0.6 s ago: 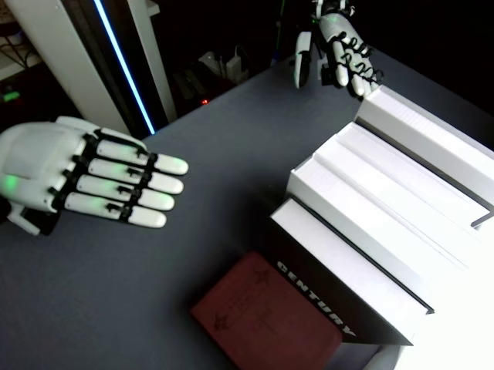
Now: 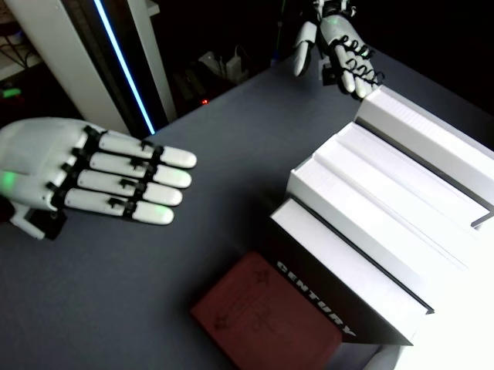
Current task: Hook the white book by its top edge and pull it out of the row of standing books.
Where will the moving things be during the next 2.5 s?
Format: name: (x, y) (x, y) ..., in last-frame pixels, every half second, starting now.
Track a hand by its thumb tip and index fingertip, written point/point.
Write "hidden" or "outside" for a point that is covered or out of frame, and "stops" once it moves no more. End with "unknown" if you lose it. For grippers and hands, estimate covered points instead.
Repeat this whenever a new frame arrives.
white book: (360, 245) (360, 245) (360, 245) (353, 233) (331, 215) (303, 214)
left robot hand: (150, 153)/(195, 160) (210, 156)/(280, 153) (248, 164)/(322, 163) (243, 152)/(313, 153) (211, 126)/(273, 132) (166, 118)/(209, 143)
right robot hand: (297, 75)/(350, 91) (299, 77)/(353, 94) (301, 80)/(355, 96) (302, 81)/(356, 96) (305, 78)/(361, 90) (309, 74)/(367, 83)

